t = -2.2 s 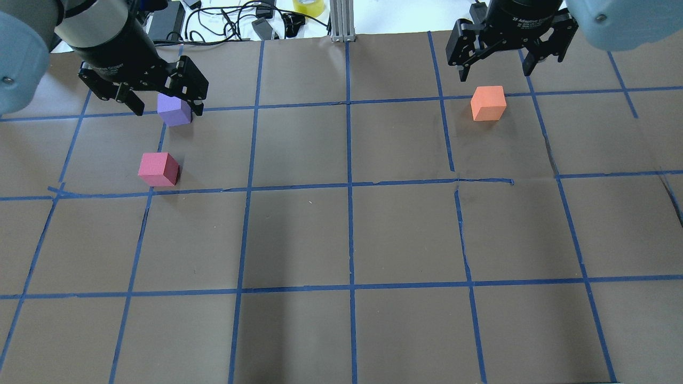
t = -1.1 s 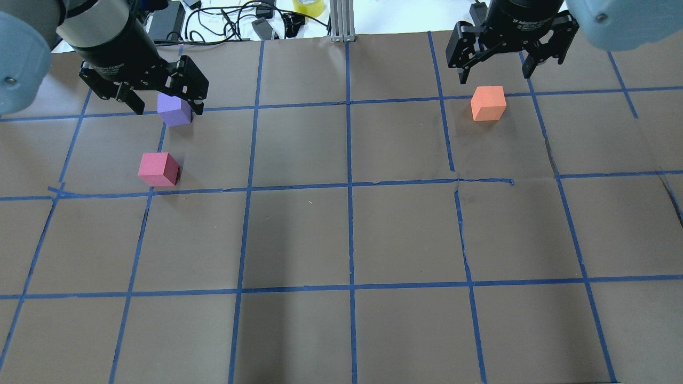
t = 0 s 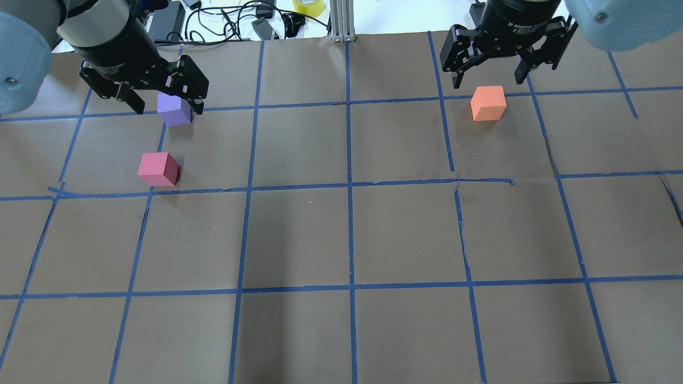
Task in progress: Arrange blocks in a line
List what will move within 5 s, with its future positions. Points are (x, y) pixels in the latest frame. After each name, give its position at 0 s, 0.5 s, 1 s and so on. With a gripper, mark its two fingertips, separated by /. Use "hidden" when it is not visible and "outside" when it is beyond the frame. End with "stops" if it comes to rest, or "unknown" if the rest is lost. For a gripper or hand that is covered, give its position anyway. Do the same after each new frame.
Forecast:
orange block: (488, 103) (488, 103) (488, 103) (488, 103) (488, 103) (488, 103) (488, 103) (488, 103) (488, 101) (482, 97) (419, 89)
robot's right gripper: (459, 83)/(516, 80) (458, 83)/(515, 80) (458, 83)/(515, 80) (460, 77)/(517, 74) (471, 59)/(521, 60) (469, 80)/(509, 79) (476, 91)/(512, 89) (478, 97)/(513, 95) (478, 101)/(507, 100) (475, 94)/(497, 93) (414, 81)/(434, 81)

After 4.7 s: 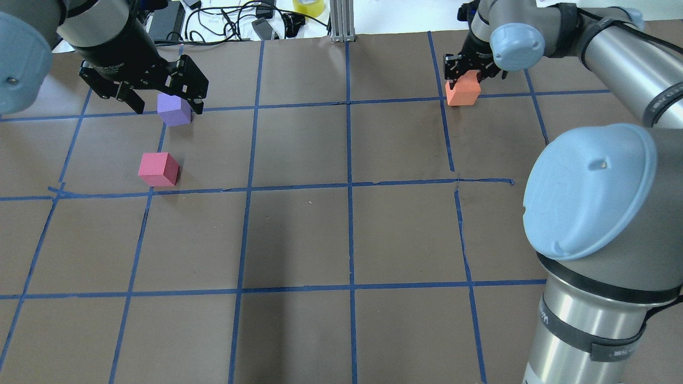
orange block: (463, 89) (386, 89) (329, 100) (317, 110) stops
robot's left gripper: (146, 110)/(199, 110) (145, 110)/(198, 109) (141, 109)/(195, 108) (135, 107)/(188, 108) (134, 107)/(188, 108) (135, 106)/(188, 107) (159, 90)/(208, 89) (221, 87)/(264, 88) (270, 95)/(307, 98) (293, 101)/(327, 103) (296, 109)/(329, 111)
robot's right gripper: (454, 85)/(475, 84) (379, 84)/(400, 85) (321, 95)/(342, 96) (309, 105)/(330, 106) (300, 106)/(333, 105) (316, 68)/(356, 66) (373, 18)/(424, 15) (419, 48)/(483, 43) (429, 87)/(493, 81) stops

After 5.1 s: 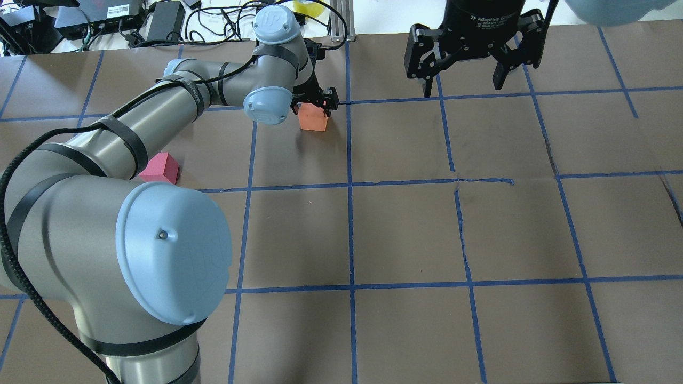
orange block: (313, 113) (306, 108) (266, 93) (211, 103) (162, 112) (158, 121) (163, 127) (165, 130) (162, 132) (162, 133) (166, 137)
robot's left gripper: (297, 110)/(329, 112) (303, 106)/(323, 107) (258, 92)/(279, 91) (191, 95)/(213, 92) (152, 113)/(174, 110) (148, 124)/(169, 121) (154, 126)/(175, 125) (157, 131)/(176, 130) (152, 134)/(172, 132) (155, 134)/(174, 132) (160, 137)/(179, 135)
robot's right gripper: (430, 92)/(494, 85) (430, 92)/(494, 85) (430, 94)/(494, 87) (426, 71)/(487, 66) (446, 54)/(507, 50) (448, 56)/(510, 51) stops

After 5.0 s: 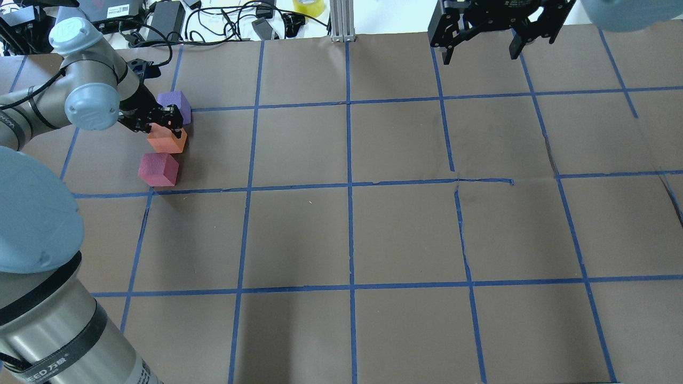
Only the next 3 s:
robot's left gripper: (160, 137)/(179, 135) (162, 140)/(181, 138) (151, 130)/(181, 128) (146, 116)/(178, 115) (151, 95)/(193, 97) (162, 111)/(214, 111) (166, 125)/(219, 125)

